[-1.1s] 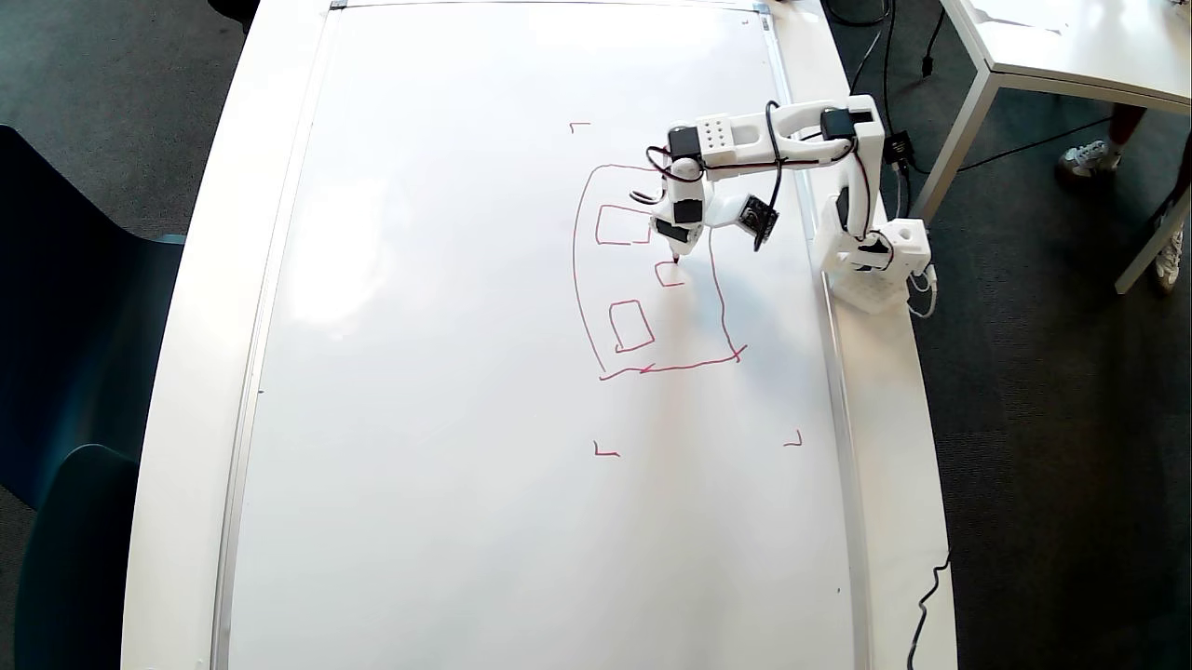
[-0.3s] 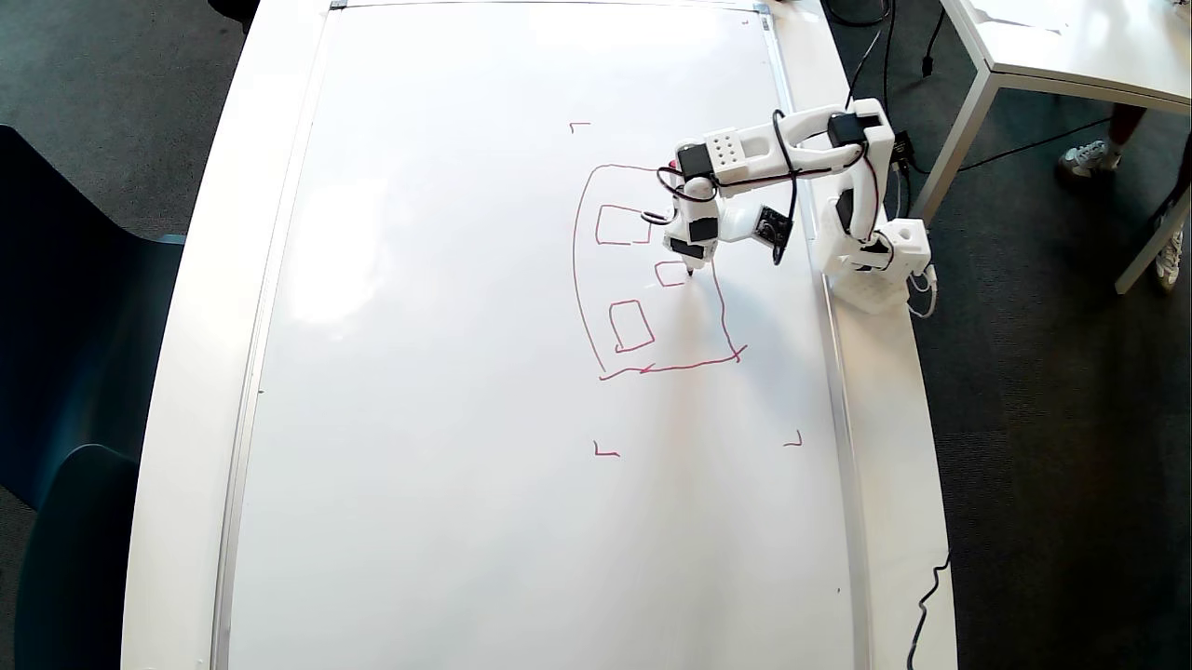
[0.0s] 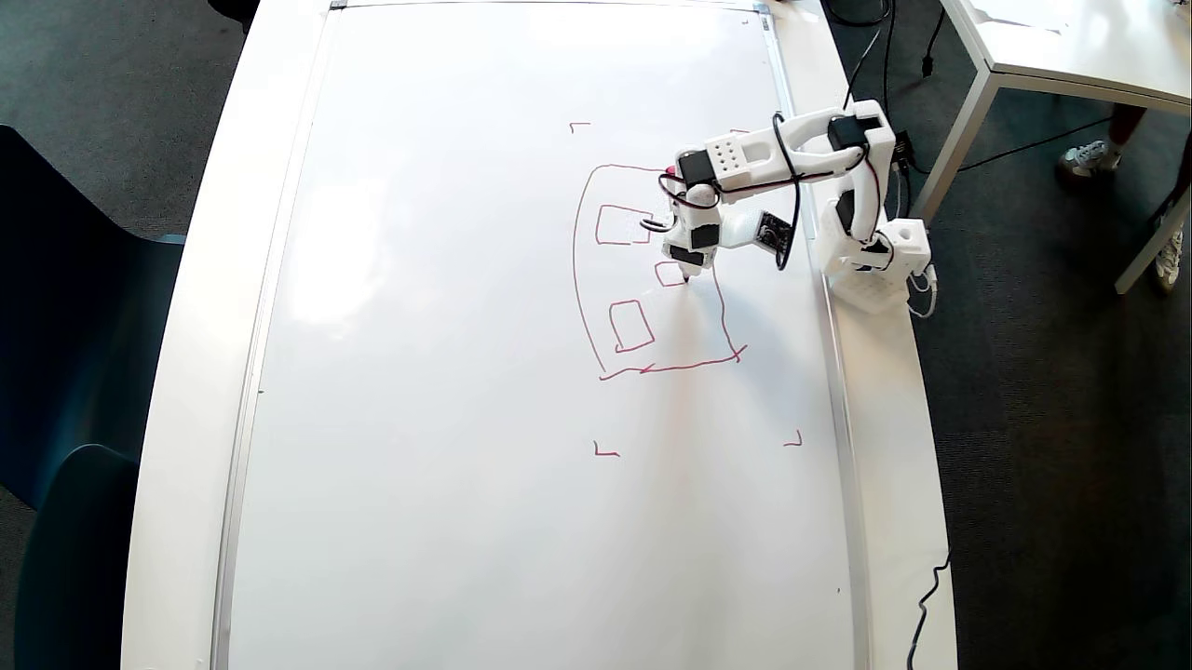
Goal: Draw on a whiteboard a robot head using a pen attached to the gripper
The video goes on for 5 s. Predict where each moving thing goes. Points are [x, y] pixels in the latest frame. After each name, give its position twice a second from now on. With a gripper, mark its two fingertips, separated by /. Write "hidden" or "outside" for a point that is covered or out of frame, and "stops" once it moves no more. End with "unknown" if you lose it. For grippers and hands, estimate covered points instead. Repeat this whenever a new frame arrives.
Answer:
red marker pen: [678, 225] [643, 197] [606, 195] [589, 209] [578, 219] [561, 225] [551, 246] [546, 212] [557, 219] [561, 213] [573, 172]
gripper: [697, 277]/[697, 277] [668, 253]/[668, 253] [601, 250]/[601, 250] [597, 270]/[597, 270] [595, 275]/[595, 275] [568, 281]/[568, 281] [555, 304]/[555, 304] [548, 267]/[548, 267] [575, 266]/[575, 266] [570, 280]/[570, 280] [547, 228]/[547, 228]

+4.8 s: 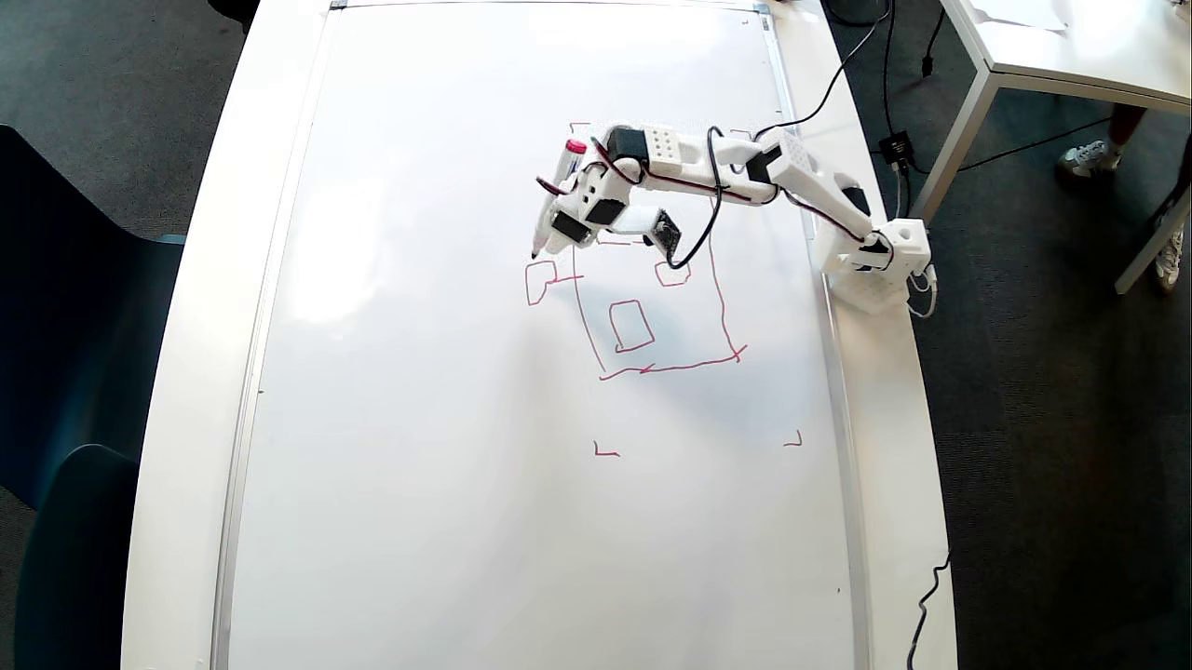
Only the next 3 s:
red marker pen: [555, 197] [600, 134] [694, 89] [809, 50] [883, 58] [912, 80] [911, 82]
gripper: [550, 256]/[550, 256] [564, 184]/[564, 184] [647, 93]/[647, 93] [827, 36]/[827, 36] [923, 63]/[923, 63] [970, 84]/[970, 84] [970, 85]/[970, 85]

